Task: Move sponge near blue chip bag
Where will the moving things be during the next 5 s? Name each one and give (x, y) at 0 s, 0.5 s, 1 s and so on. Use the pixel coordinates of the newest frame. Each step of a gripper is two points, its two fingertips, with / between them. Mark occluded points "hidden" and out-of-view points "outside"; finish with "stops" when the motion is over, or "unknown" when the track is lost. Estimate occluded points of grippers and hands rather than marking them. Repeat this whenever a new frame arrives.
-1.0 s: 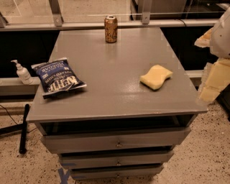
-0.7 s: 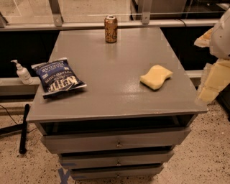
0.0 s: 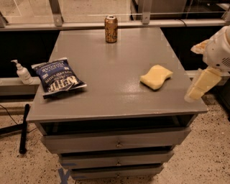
yellow sponge: (156, 77) (156, 77) (156, 77) (155, 77) (153, 77) (151, 78) (150, 73) (151, 62) (149, 62) (143, 56) (137, 46)
robot gripper: (187, 100)/(191, 50) (177, 95)/(187, 52) (165, 93)/(178, 57) (156, 92)/(169, 62) (151, 89)/(161, 65) (145, 85)/(153, 69) (144, 78)/(151, 65) (146, 66)/(151, 54) (144, 65)/(148, 54) (139, 59)/(143, 48) (133, 50)/(137, 39)

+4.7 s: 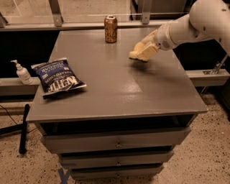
yellow sponge: (141, 52) (135, 44) (130, 40) (127, 39) (125, 38) (125, 38) (125, 39) stops
robot gripper: (137, 55)/(141, 44) (132, 47)/(135, 36) (127, 43)/(130, 33) (124, 43)/(126, 32) (122, 41)/(125, 32) (121, 40)/(125, 31) (120, 46)/(128, 26) (121, 51)/(134, 21) (124, 49)/(137, 20) (139, 45)/(153, 18) (157, 45)/(173, 20)

